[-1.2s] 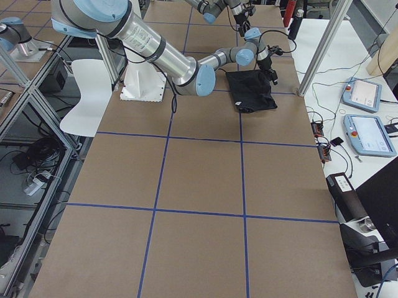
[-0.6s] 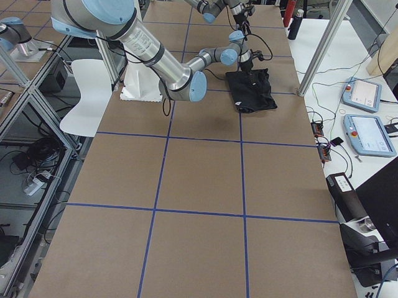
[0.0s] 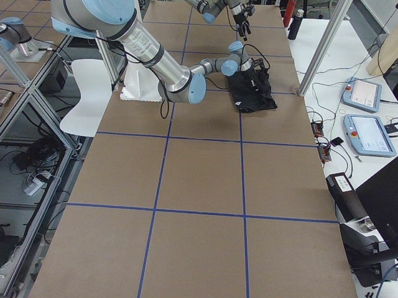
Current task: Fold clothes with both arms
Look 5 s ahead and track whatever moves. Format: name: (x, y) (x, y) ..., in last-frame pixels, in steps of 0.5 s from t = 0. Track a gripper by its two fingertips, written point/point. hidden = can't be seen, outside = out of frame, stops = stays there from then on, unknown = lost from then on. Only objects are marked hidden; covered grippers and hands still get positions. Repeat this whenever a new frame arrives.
robot's left gripper: (249, 34)/(246, 41) (249, 34)/(246, 41) (248, 32)/(244, 39) (242, 20)/(238, 27) outside/(235, 7) outside outside outside outside outside outside
robot's right gripper: (259, 91)/(259, 93) (276, 96)/(276, 96) (280, 85)/(280, 85) (263, 91)/(263, 95) (245, 105)/(248, 116) (227, 135)/(231, 150) (206, 173)/(209, 191) (191, 195)/(192, 217) (190, 204)/(190, 226) (191, 194)/(191, 216) (193, 177)/(194, 198)

